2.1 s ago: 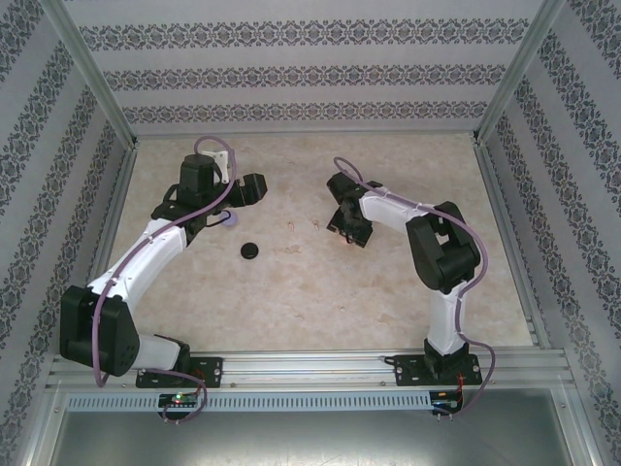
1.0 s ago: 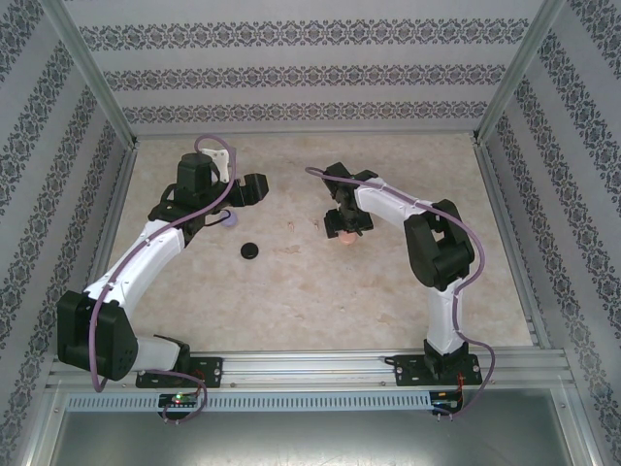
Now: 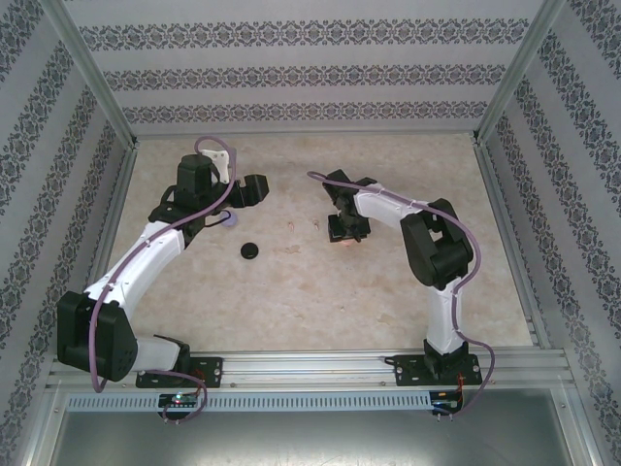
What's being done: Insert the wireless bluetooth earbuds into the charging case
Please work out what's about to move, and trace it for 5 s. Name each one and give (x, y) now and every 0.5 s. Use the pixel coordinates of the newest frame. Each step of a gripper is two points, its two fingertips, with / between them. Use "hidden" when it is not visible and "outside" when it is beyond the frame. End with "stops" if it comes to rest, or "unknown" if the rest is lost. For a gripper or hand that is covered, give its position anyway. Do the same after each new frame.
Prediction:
pink charging case: (347, 237) (337, 218) (327, 200) (319, 188) (315, 188) (311, 187) hidden hidden (310, 186) (315, 189) (321, 192)
robot's left gripper: (240, 183)/(266, 182) (262, 205)/(283, 206) (291, 210)/(306, 216) (301, 196)/(313, 201) (306, 191)/(315, 195) (307, 190)/(314, 194) (307, 186)/(315, 189) (308, 188)/(314, 191) (310, 190)/(313, 191) (311, 193)/(314, 194) (322, 192)/(323, 194)
robot's right gripper: (339, 239)/(353, 238) (334, 209)/(348, 215) (325, 183)/(332, 197) (315, 180)/(322, 194) (308, 181)/(315, 195) (308, 181)/(315, 195) (307, 182)/(314, 196) (307, 181)/(314, 195) (307, 181)/(314, 195) (347, 158)/(358, 177) (343, 194)/(356, 197)

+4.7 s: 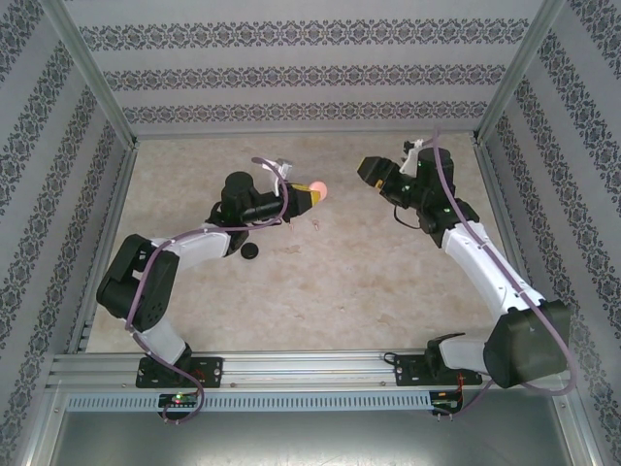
pink charging case: (317, 190) (323, 193) (323, 191) (322, 190) (322, 188) (322, 187) (322, 186) (323, 186) (328, 191) (332, 196) (332, 201)
robot's left gripper: (316, 192)/(319, 194) (322, 196)/(324, 198) (322, 196)/(323, 198) (320, 191)/(322, 193) (321, 190)/(322, 192) (322, 190)/(323, 193) (322, 190)/(323, 193) (322, 189)/(324, 193) (311, 185)/(321, 198) (312, 192)/(320, 207) (314, 203)/(320, 217)
robot's right gripper: (358, 167)/(371, 178) (332, 202)/(344, 202) (328, 199)/(338, 199) (351, 197)/(360, 200) (330, 195)/(338, 195) (329, 191)/(335, 191) (327, 190)/(330, 191) (329, 191)/(329, 191) (341, 194)/(342, 194) (349, 192)/(349, 192) (343, 201)/(344, 200)

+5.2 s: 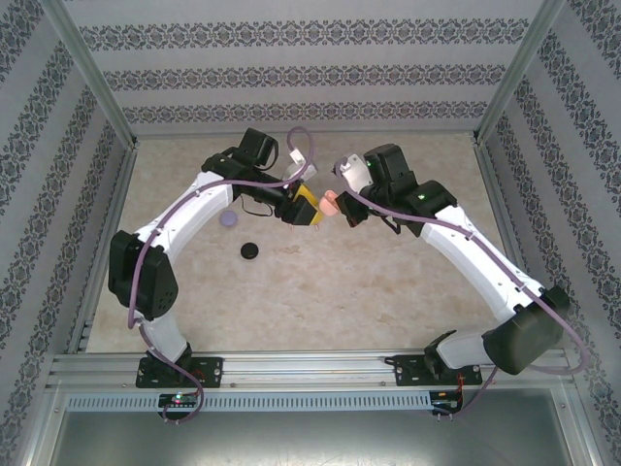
pink charging case: (329, 203) (322, 204) (320, 204) (308, 199) (295, 193) (277, 181) (255, 165) (246, 162) stops
robot's left gripper: (317, 205)/(321, 218) (319, 208)/(322, 218) (322, 210)/(324, 218) (323, 213)/(324, 216) (304, 211)/(306, 215) (276, 180)/(281, 185) (259, 170)/(265, 173) (251, 168)/(256, 171) (247, 168)/(253, 171) stops
robot's right gripper: (339, 201)/(340, 201) (333, 203)/(333, 203) (331, 203)/(331, 203) (331, 204)/(331, 203) (349, 188)/(367, 183) (313, 208)/(330, 208) (291, 219)/(305, 218) (286, 220)/(298, 219) (284, 226)/(295, 225) (289, 224)/(298, 223) (291, 225)/(299, 224)

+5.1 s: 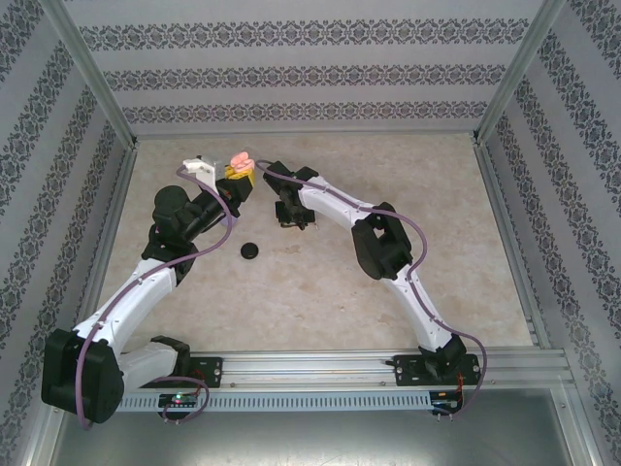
pink charging case: (242, 162) (242, 162) (243, 162) (243, 163) (243, 163) (243, 164) (249, 172) (280, 189) (316, 201) (327, 184) (327, 182)
robot's left gripper: (246, 167)/(251, 170) (246, 167)/(251, 170) (247, 167)/(252, 170) (247, 166)/(252, 169) (247, 168)/(252, 170) (248, 169)/(253, 171) (250, 175)/(255, 178) (282, 206)/(286, 211) (321, 203)/(325, 209) (331, 186)/(334, 192) (331, 185)/(335, 192)
robot's right gripper: (291, 225)/(298, 224) (292, 231)/(295, 231) (289, 245)/(299, 241) (288, 241)/(299, 239) (291, 244)/(299, 243) (294, 243)/(297, 243) (301, 216)/(304, 215) (328, 170)/(331, 170) (328, 175)/(332, 174) stops

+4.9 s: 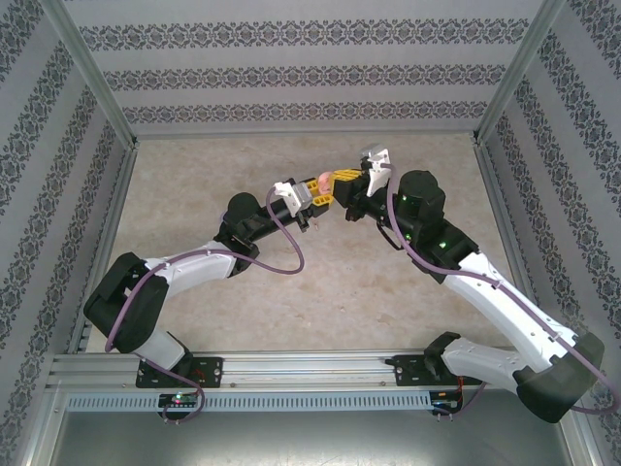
robot's right gripper: (331, 178)/(334, 176) (329, 180)/(331, 178) (331, 179)/(332, 179) (334, 184)/(335, 183) (334, 188)/(335, 187) (334, 191)/(334, 190) (330, 193)/(340, 188) (325, 198)/(347, 186) (326, 206)/(342, 195) (357, 182)/(360, 182) (350, 177)/(350, 177)

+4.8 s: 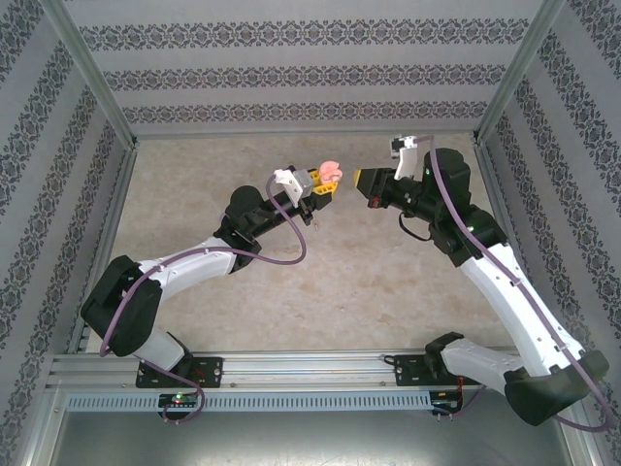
pink charging case: (330, 172) (330, 174) (329, 173) (304, 170) (280, 170) (264, 170) (260, 169) (259, 170) (258, 171) (257, 170) (268, 178)
pink earbud: (333, 175) (333, 177) (332, 176) (307, 173) (283, 172) (267, 173) (263, 172) (262, 173) (261, 174) (260, 173) (271, 181)
robot's left gripper: (332, 176)/(336, 182) (333, 177)/(337, 183) (332, 176)/(336, 182) (322, 176)/(326, 182) (280, 171)/(286, 175) (267, 173)/(273, 177) (263, 171)/(269, 175) (262, 173)/(268, 177) (262, 174)/(268, 177) (261, 173)/(267, 177) (270, 181)/(275, 185)
robot's right gripper: (356, 174)/(356, 174) (341, 181)/(341, 181) (331, 185)/(332, 185) (341, 185)/(343, 185) (333, 214)/(351, 217) (316, 218)/(333, 217) (313, 221)/(327, 218) (311, 225)/(323, 222) (313, 224)/(321, 222) (315, 222)/(319, 221) (320, 183)/(323, 183)

